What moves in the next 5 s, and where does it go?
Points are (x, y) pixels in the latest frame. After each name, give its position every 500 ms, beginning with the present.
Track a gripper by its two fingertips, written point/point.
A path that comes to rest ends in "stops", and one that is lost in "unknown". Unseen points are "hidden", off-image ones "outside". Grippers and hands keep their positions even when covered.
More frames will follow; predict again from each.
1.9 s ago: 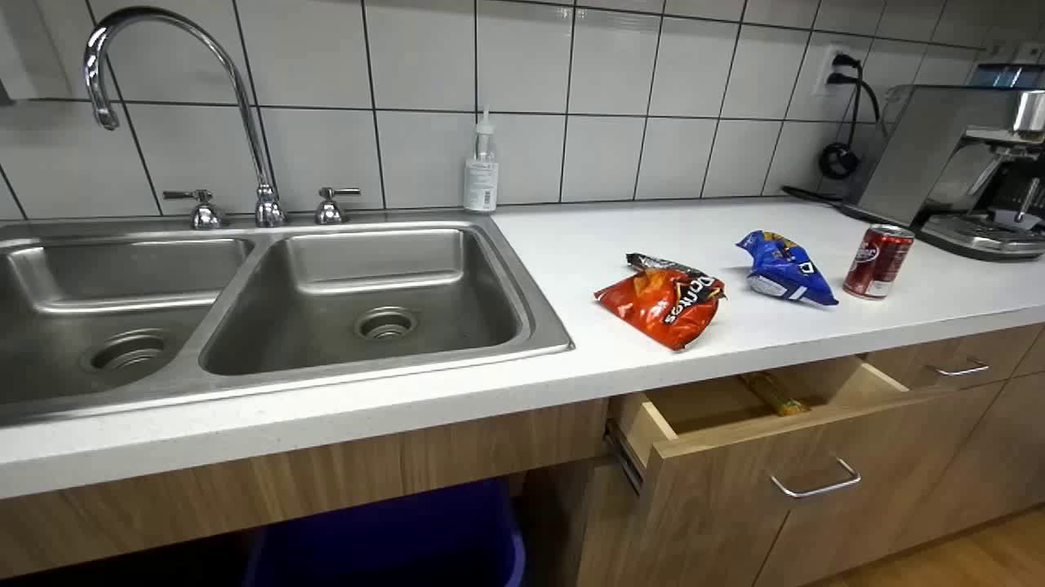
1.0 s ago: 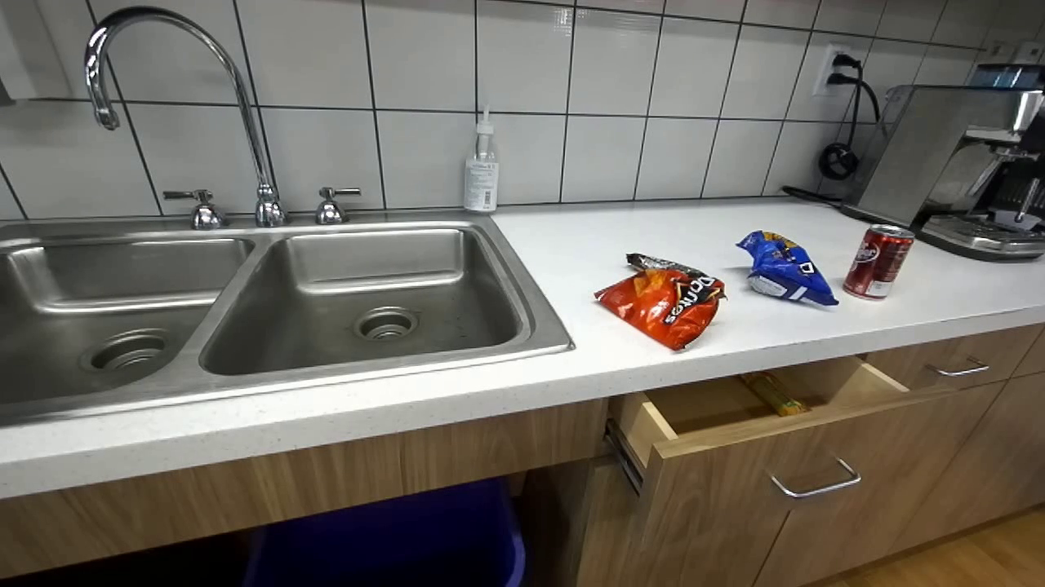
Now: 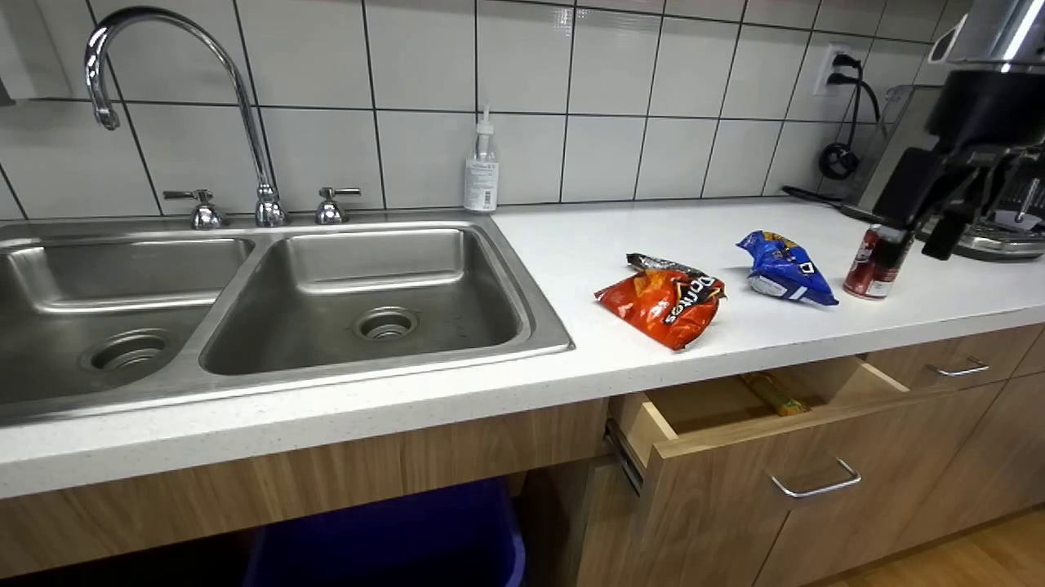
gripper: (931, 255)/(886, 265) (888, 295)/(837, 307) (873, 341)/(815, 354) (875, 361)/(815, 374) (875, 360)/(815, 373) (870, 368)/(811, 381) (848, 387)/(791, 400) (831, 397)/(777, 412) (829, 405)/(775, 420) (829, 407)/(775, 422) (836, 413)/(781, 429)

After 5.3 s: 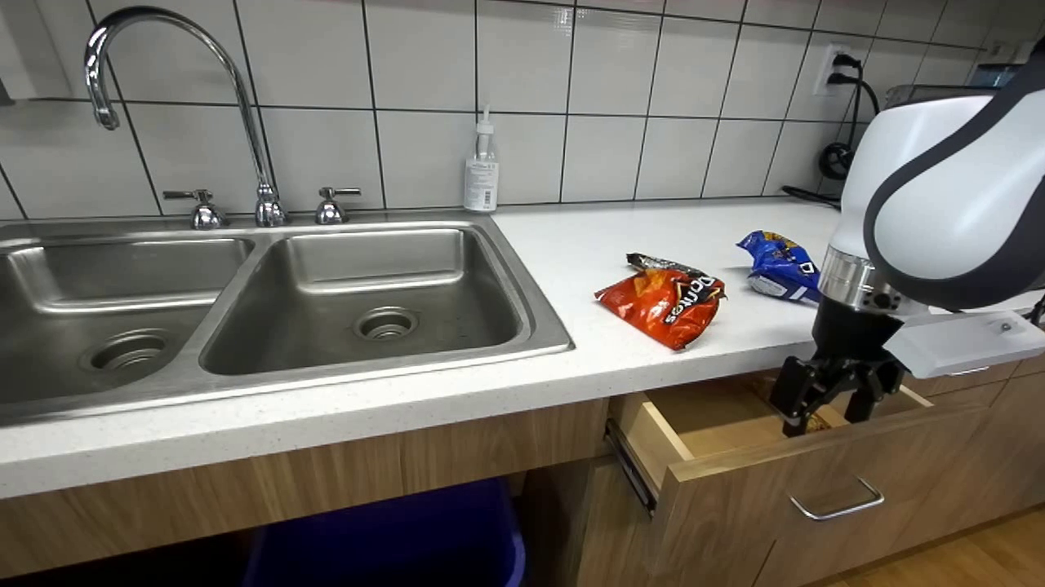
wooden drawer: (772, 432) (789, 450) (806, 468) (820, 483) stops
yellow granola bar: (790, 408) (811, 425) (831, 441) (848, 455) stops
gripper: (849, 423)/(794, 441) (871, 442)/(815, 461) (902, 470)/(844, 493) (926, 490)/(867, 516) (927, 491)/(868, 517) (916, 456)/(856, 479) (880, 390)/(821, 408) (837, 325)/(781, 337) (795, 277)/(742, 288) (779, 258)/(731, 270) (769, 247)/(725, 261)

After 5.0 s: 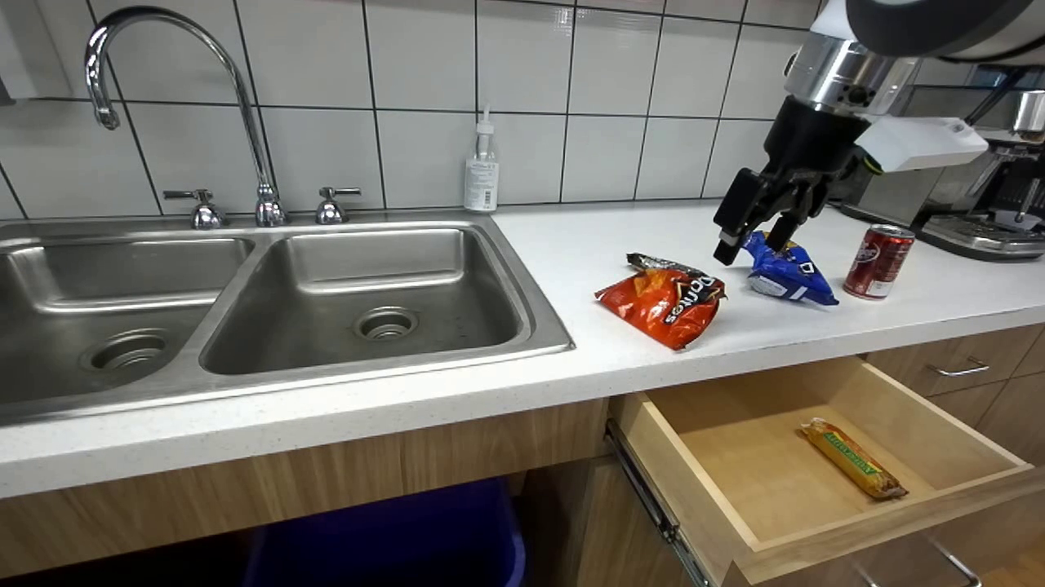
gripper: (769, 247)/(725, 261) (769, 248)/(725, 262) (746, 253)/(703, 267) (690, 244)/(648, 257) (662, 240)/(621, 252) (644, 260)/(604, 271) (637, 270)/(597, 282) (642, 268)/(603, 282) (655, 281)/(616, 297) (674, 282)/(636, 299) (695, 285)/(656, 304)

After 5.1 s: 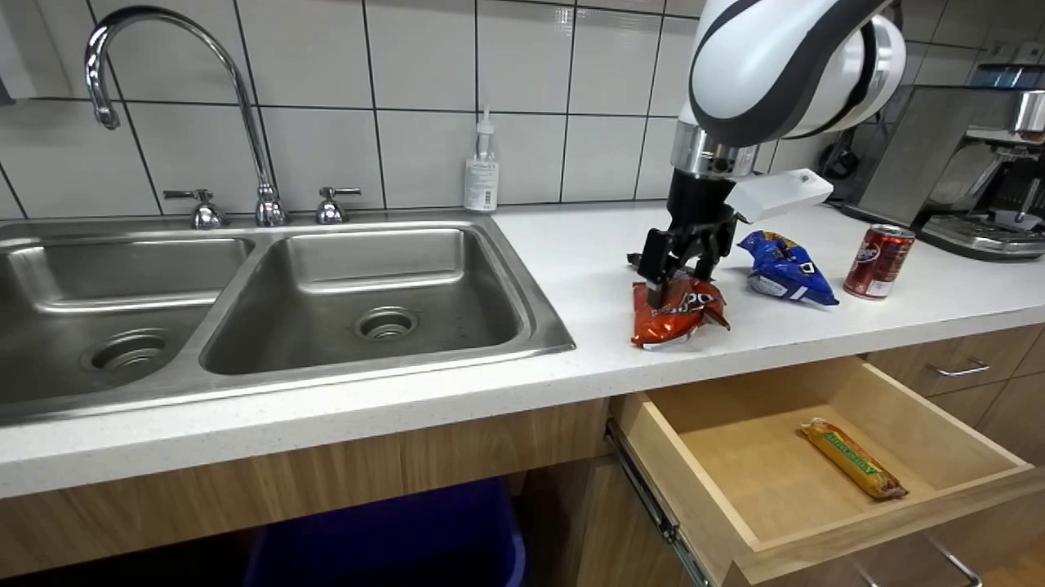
red Doritos bag: (676, 310) (694, 318) (713, 326) (728, 332) stops
gripper: (696, 286)/(657, 305) (712, 292)/(673, 313) (743, 301)/(704, 322) (751, 313)/(712, 335) (763, 313)/(724, 337) (796, 306)/(756, 332) (789, 291)/(748, 315) (737, 271)/(697, 292) (692, 280)/(654, 299) (675, 285)/(639, 306) (679, 292)/(644, 314)

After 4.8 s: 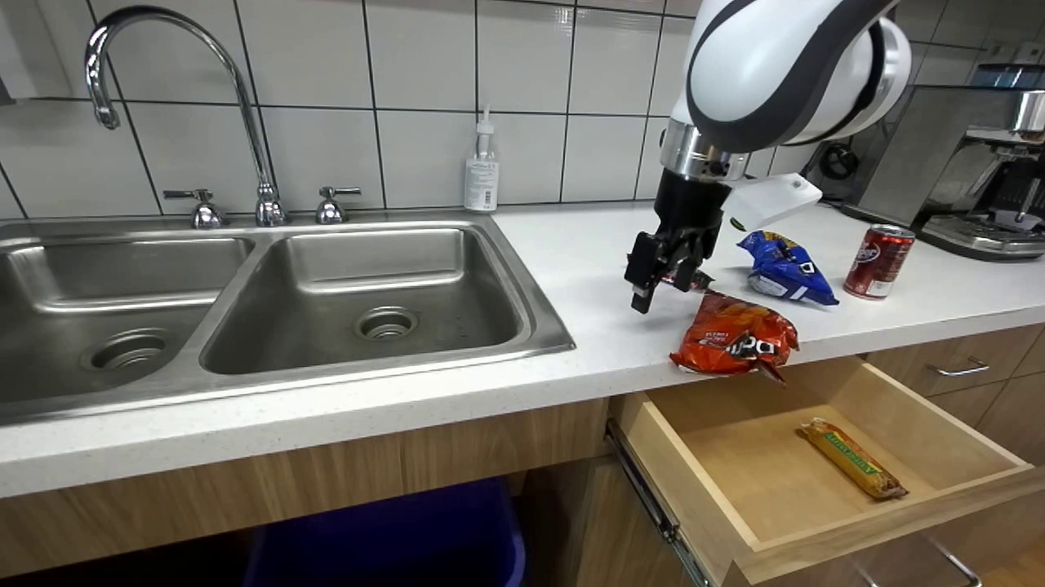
red Doritos bag: (733, 338) (734, 338) (730, 375) (715, 436) (706, 442) stops
gripper: (677, 288)/(642, 310) (684, 301)/(649, 324) (698, 309)/(664, 334) (713, 301)/(679, 327) (714, 283)/(675, 304) (716, 249)/(672, 261) (730, 225)/(684, 232) (751, 201)/(703, 204) (755, 201)/(708, 204) (757, 216)/(709, 217) (769, 235)/(721, 237)

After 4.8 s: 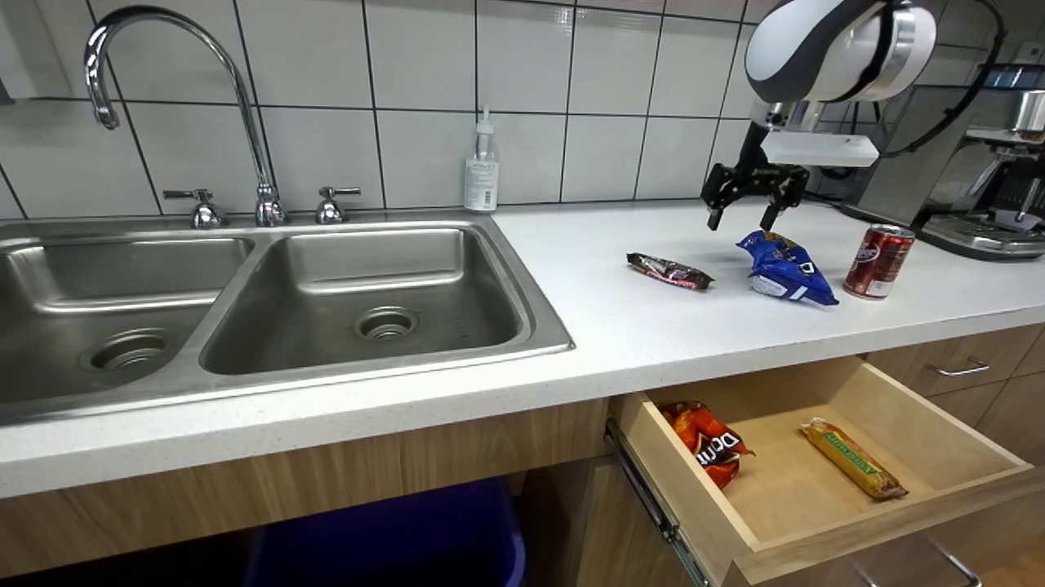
blue chip bag: (785, 269) (785, 269) (787, 270) (791, 273) (801, 284) (821, 294) (838, 306) (852, 323) (817, 415) (739, 398) (738, 396)
gripper: (764, 229)/(716, 230) (777, 239)/(728, 240) (777, 244)/(729, 246) (766, 252)/(717, 255) (771, 264)/(722, 269) (780, 265)/(730, 274) (789, 273)/(737, 282) (807, 285)/(752, 294) (827, 279)/(771, 290) (823, 281)/(766, 293) (807, 286)/(751, 299)

